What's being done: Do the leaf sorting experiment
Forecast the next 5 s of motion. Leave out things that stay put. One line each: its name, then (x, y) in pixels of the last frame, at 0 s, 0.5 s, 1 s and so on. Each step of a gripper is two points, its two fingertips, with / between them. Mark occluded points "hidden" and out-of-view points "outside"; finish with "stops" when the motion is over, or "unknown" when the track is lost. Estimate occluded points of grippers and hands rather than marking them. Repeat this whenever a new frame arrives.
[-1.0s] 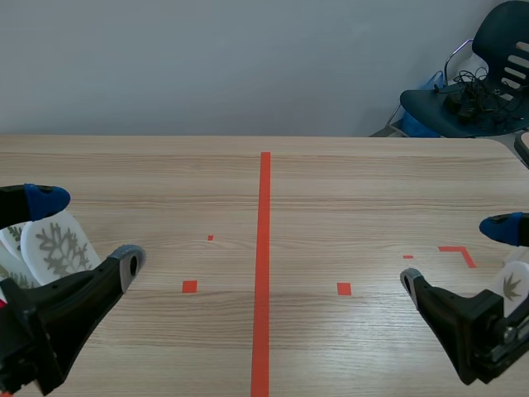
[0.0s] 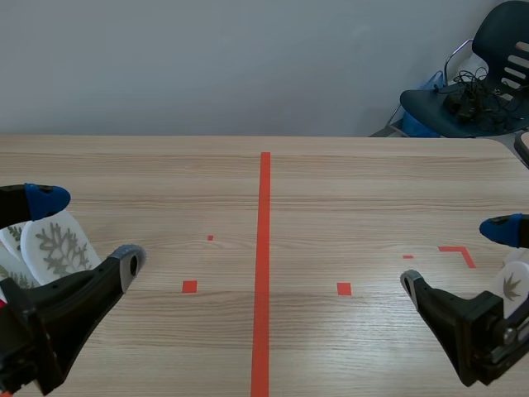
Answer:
robot's left gripper: (59, 209)/(124, 255) (59, 209)/(124, 255) (59, 209)/(124, 255) (59, 209)/(124, 255) (59, 209)/(124, 255) (67, 220)/(129, 269) (124, 275)/(177, 319) (182, 267)/(232, 307) (215, 259)/(264, 297) (239, 262)/(289, 303) (254, 271)/(270, 283)

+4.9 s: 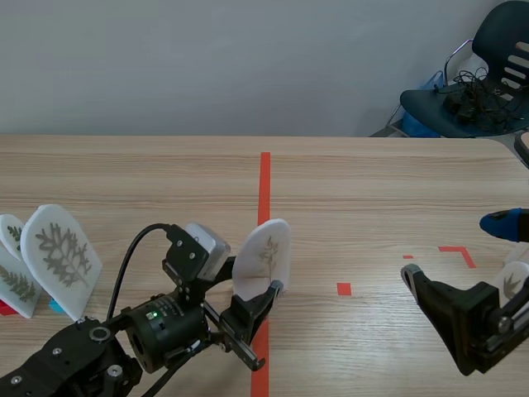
white tile with grass sprig: (262, 262) (264, 270) (283, 251) (196, 247) (132, 246) (106, 249) (94, 254) (83, 259) (79, 261) stops
robot's left gripper: (252, 271)/(272, 287) (259, 274)/(265, 279) (276, 260)/(277, 261) (204, 239)/(205, 240) (114, 266)/(116, 266) (102, 270)/(103, 270) (83, 251)/(84, 251) (64, 248)/(77, 247) (58, 223)/(83, 223) (17, 111)/(61, 121) (38, 182)/(113, 201)
robot's right gripper: (413, 268)/(486, 224) (413, 269)/(486, 225) (413, 269)/(486, 225) (413, 269)/(486, 225) (413, 269)/(486, 225) (413, 269)/(486, 225) (413, 269)/(486, 225) (413, 269)/(486, 225) (413, 269)/(486, 225) (413, 269)/(486, 225) (418, 240)/(494, 193)

